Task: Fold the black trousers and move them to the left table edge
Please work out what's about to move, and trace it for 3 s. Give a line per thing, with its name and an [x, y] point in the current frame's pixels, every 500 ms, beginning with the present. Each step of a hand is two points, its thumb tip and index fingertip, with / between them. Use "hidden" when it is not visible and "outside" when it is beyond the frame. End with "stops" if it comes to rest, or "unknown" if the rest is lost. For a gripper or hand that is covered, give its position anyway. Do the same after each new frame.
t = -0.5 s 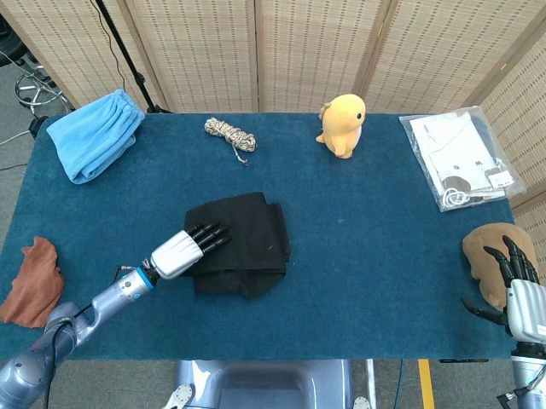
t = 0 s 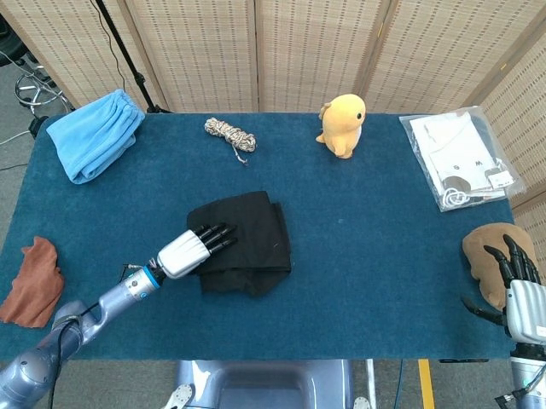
black trousers: [241, 243] [240, 241] [236, 235] [177, 214] [116, 231] [103, 246] [106, 249]
left robot hand: [222, 264]/[237, 240] [222, 253]/[231, 238] [219, 244]/[225, 233] [153, 221]/[160, 209] [91, 239]/[98, 225] [78, 264]/[86, 242] [87, 285]/[94, 235]
right robot hand: [462, 297]/[484, 246] [460, 298]/[483, 247] [461, 299]/[483, 247] [456, 300]/[478, 248] [452, 301]/[473, 249] stops

